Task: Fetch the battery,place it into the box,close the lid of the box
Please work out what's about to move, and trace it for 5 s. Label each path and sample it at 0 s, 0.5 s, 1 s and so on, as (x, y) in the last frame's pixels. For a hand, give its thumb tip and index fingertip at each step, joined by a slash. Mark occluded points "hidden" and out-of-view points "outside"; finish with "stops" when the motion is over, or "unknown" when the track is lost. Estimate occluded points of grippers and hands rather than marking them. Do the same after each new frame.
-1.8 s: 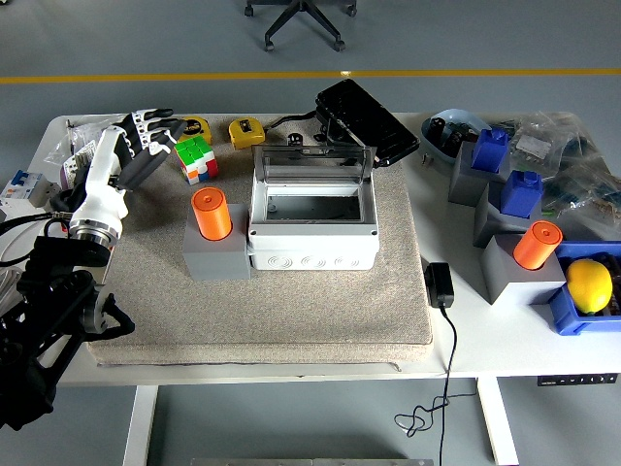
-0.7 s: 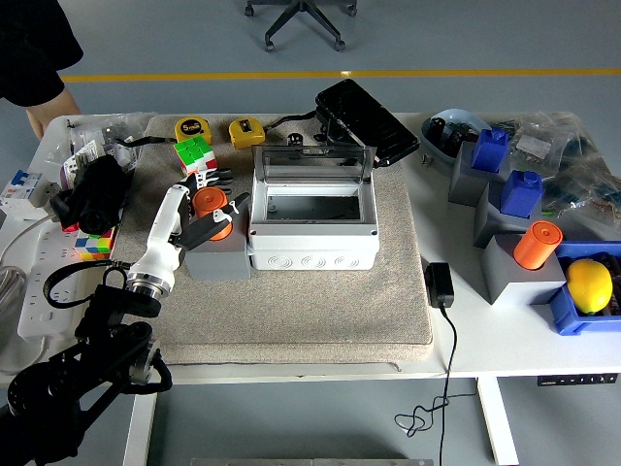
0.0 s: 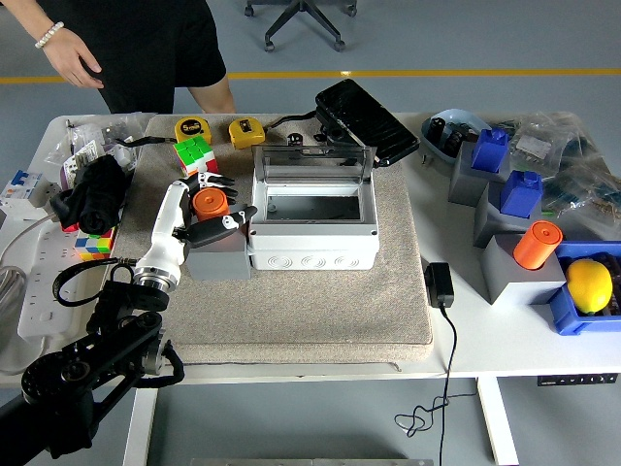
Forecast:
orange cylindrical battery: (213, 214) (212, 215) (214, 216) (236, 196) (310, 198) (341, 193) (346, 194) (333, 202) (313, 207) (303, 207) (303, 206)
five-fingered robot hand: (255, 209)/(235, 182) (247, 196)/(232, 192) (246, 190)/(239, 202) (278, 177)/(265, 185) (352, 208)/(337, 187) (372, 207)/(365, 182) (369, 212)/(369, 183) (364, 219)/(369, 187) (379, 222)/(379, 180) (395, 218)/(386, 174) (359, 209)/(344, 168)
human hand with bracelet on the left: (100, 70)/(102, 86) (103, 55)/(99, 62) (142, 52)/(139, 59) (135, 92)/(137, 101) (179, 81)/(176, 88) (177, 86)/(174, 94) stops
human hand with watch on the right: outside (319, 38)/(326, 47) (311, 53)/(321, 67) (288, 119)/(303, 137) (292, 148)/(304, 165) stops

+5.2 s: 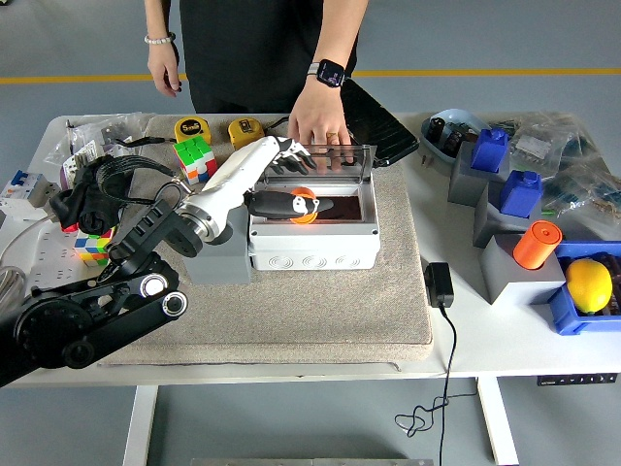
orange cylindrical battery: (303, 206) (303, 206) (331, 207) (334, 213) (336, 215) stops
transparent box lid: (313, 164) (313, 164) (313, 164) (313, 164) (313, 164) (313, 164) (314, 178) (315, 204) stops
five-fingered robot hand: (332, 204)/(315, 165) (302, 232)/(286, 196) (365, 248)/(350, 209) (426, 217)/(411, 176) (369, 151)/(349, 93) (357, 178)/(331, 132) (363, 197)/(338, 157) (367, 233)/(343, 197) (377, 184)/(355, 155) (267, 112)/(251, 91) (192, 109)/(180, 94)
human hand with bracelet on the left: (178, 88)/(175, 97) (179, 88)/(176, 96) (179, 89)/(176, 97) (179, 89)/(176, 97) (179, 89)/(176, 97) (179, 89)/(176, 98) (178, 89)/(175, 97) (180, 88)/(176, 97) (194, 47)/(194, 53) outside outside
human hand with watch on the right: (293, 148)/(305, 170) (294, 149)/(306, 171) (294, 149)/(306, 171) (294, 149)/(306, 171) (294, 149)/(306, 171) (294, 149)/(306, 171) (295, 142)/(306, 165) (295, 144)/(304, 172) (293, 145)/(305, 172) (154, 41)/(165, 46) outside

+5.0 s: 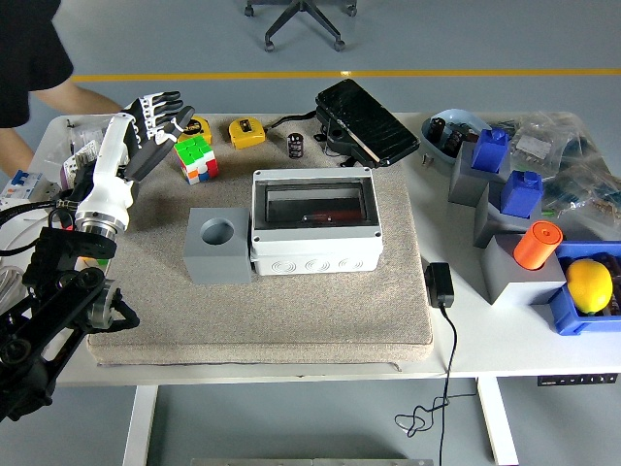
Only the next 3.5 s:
five-fingered robot hand: (192, 109)/(180, 94) (168, 101)/(158, 90) (162, 99)/(155, 91) (162, 101)/(155, 95) stops

